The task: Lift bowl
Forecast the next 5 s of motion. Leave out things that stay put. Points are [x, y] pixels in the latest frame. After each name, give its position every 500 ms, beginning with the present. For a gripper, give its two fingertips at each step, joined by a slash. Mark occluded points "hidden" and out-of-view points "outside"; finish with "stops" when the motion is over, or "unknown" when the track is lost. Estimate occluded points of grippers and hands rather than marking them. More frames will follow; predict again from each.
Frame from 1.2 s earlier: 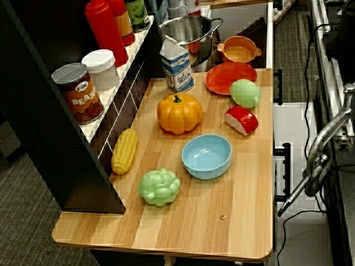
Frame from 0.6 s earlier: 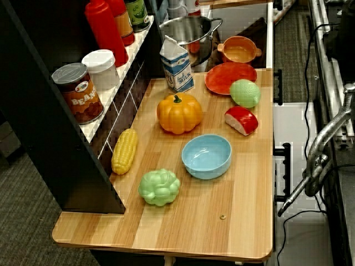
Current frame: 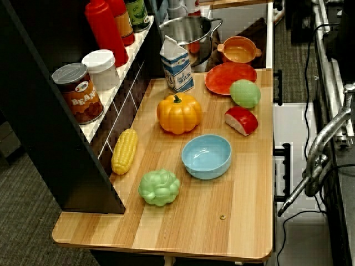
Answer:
light blue bowl: [206, 156] [206, 156] [206, 156] [206, 156] [206, 156] [206, 156] [206, 156] [206, 156] [210, 155] [221, 153] [231, 151]
black robot gripper: [301, 43]/[294, 28] [281, 70]/[274, 52] [260, 81]/[258, 63] [238, 93]/[242, 74] [228, 107]/[236, 87] [233, 125]/[245, 102] [229, 134]/[240, 109] [222, 140]/[230, 114] [220, 142]/[226, 119] [226, 141]/[231, 121] [232, 139]/[235, 124]

